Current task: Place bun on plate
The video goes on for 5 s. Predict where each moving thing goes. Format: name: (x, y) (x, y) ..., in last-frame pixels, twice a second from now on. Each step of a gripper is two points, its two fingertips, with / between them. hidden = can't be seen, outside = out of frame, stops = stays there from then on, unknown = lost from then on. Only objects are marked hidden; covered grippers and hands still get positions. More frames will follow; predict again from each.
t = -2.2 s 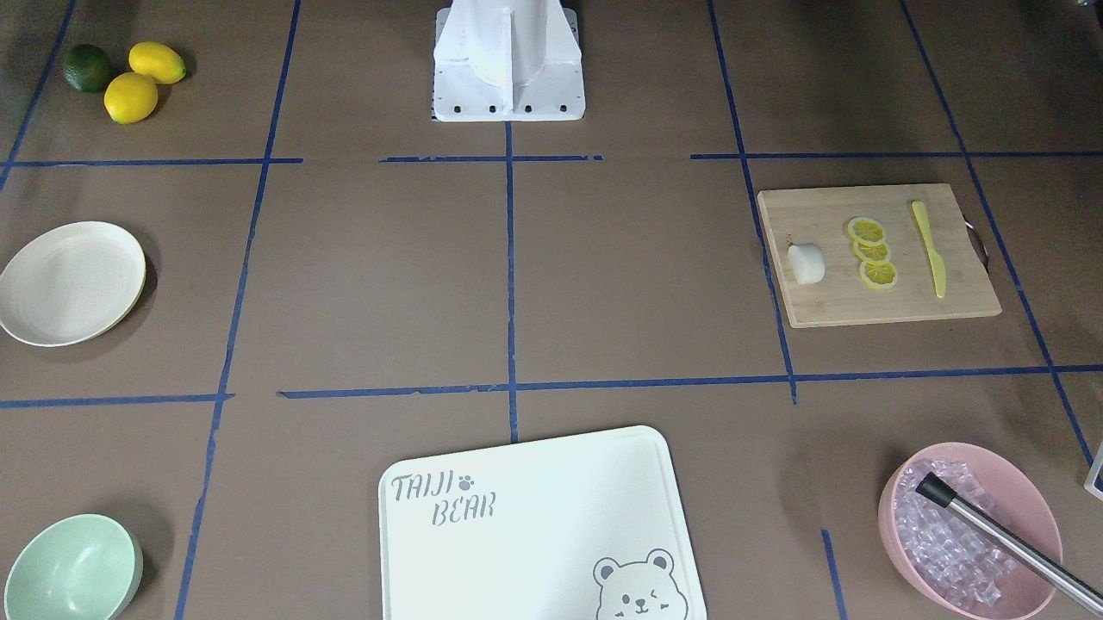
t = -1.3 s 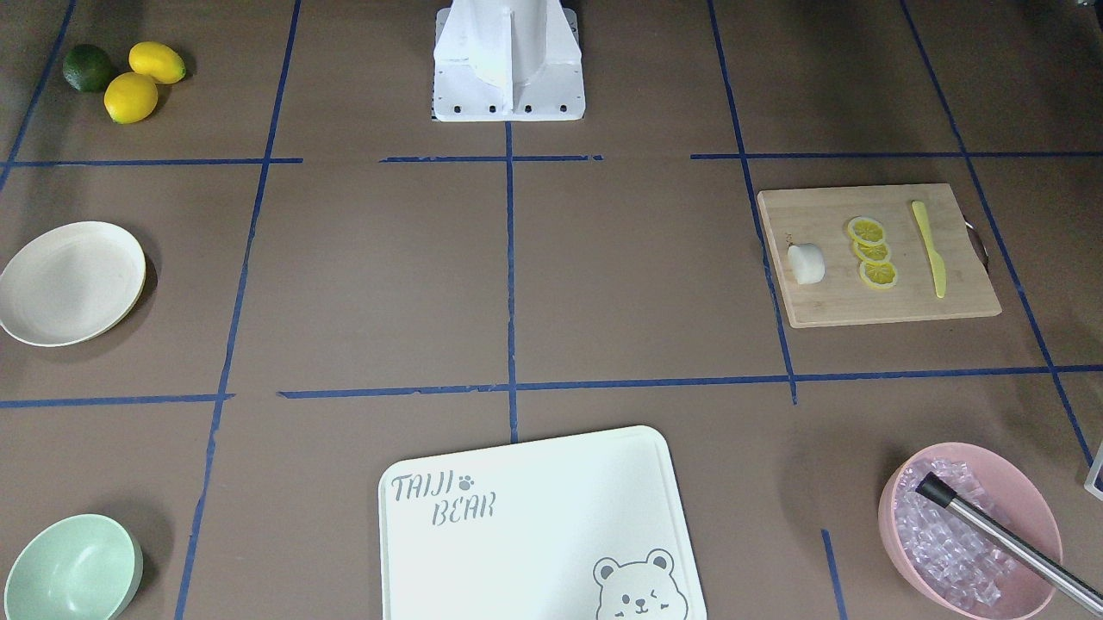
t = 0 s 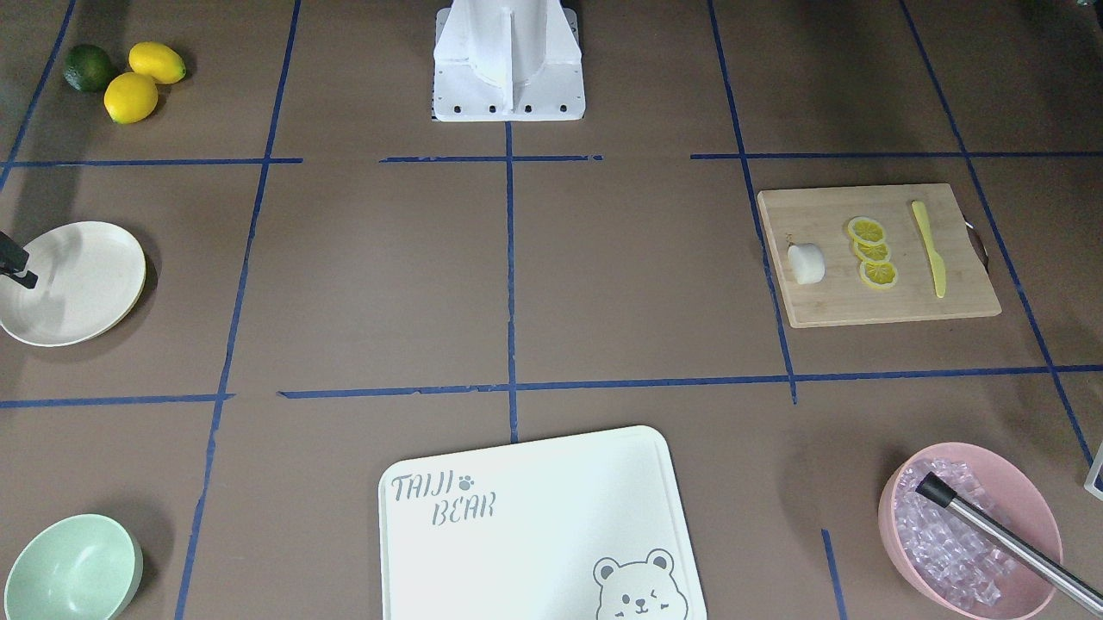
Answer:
white round plate: (71, 282) (89, 291) (153, 303) (318, 324) (448, 321) (508, 308) (519, 301) stops
robot's left gripper: outside outside outside outside outside outside outside outside outside outside outside/(1070, 234)
robot's right gripper: (29, 288)/outside (19, 293)/(3, 295) (52, 321)/(49, 322) (225, 348)/(223, 349) (394, 329)/(392, 330) (456, 303)/(453, 304) (462, 287)/(426, 289) (375, 290)/(307, 291) (120, 292)/(36, 308) outside outside

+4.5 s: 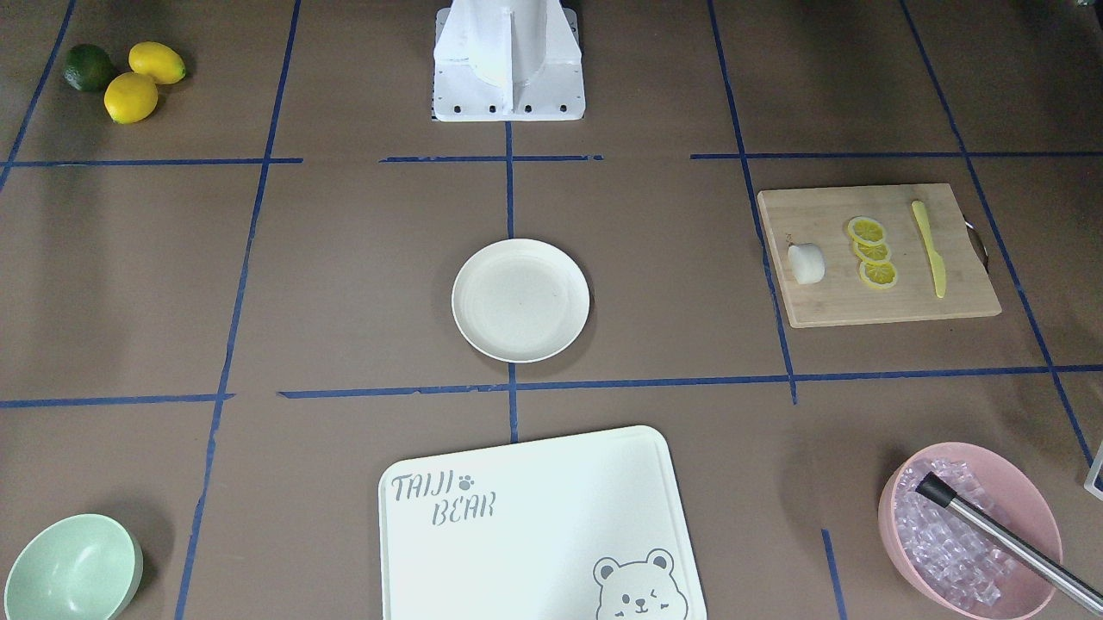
small white bun: (805, 263) (805, 263) (805, 263) (805, 263) (805, 263) (797, 265) (780, 268) (670, 278) (551, 288) (510, 294) (493, 293)
robot's left gripper: outside outside/(1071, 233) (980, 263)/(923, 256) (866, 268)/(812, 267) (832, 262)/(780, 263) (823, 264)/(786, 265) (788, 266)/(782, 266) (685, 261)/(680, 261) (544, 288)/(540, 289) (512, 292)/(504, 294) (527, 285)/(483, 293)

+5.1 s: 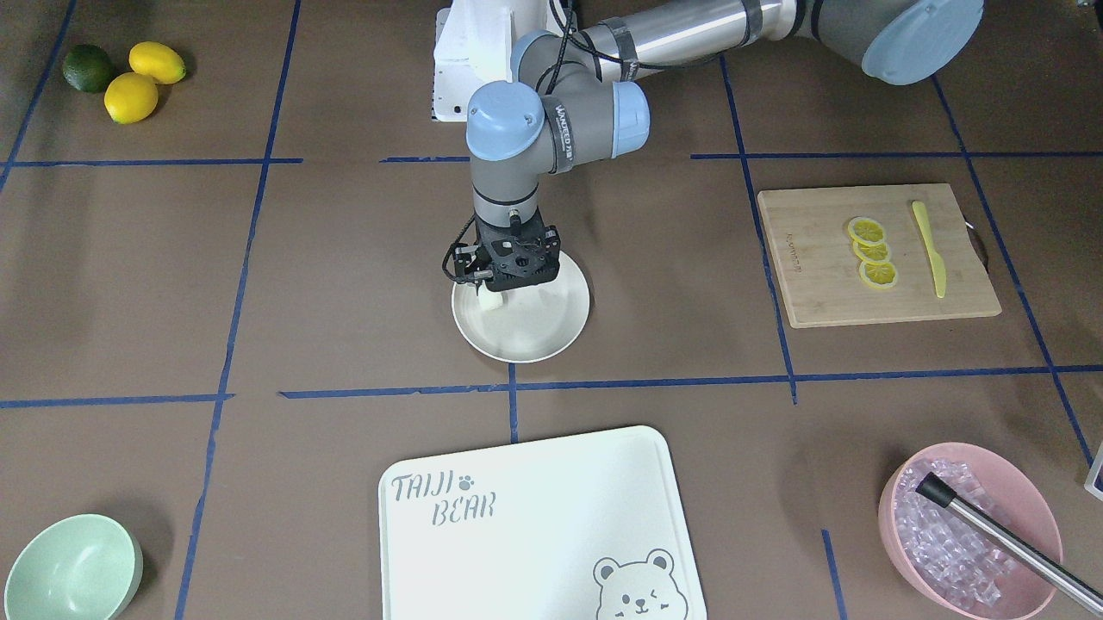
robot's left gripper: (528, 284)/(481, 293) (534, 280)/(477, 291) (542, 285)/(483, 295) (617, 265)/(554, 268) (840, 255)/(768, 243) outside/(1057, 232) outside outside stops

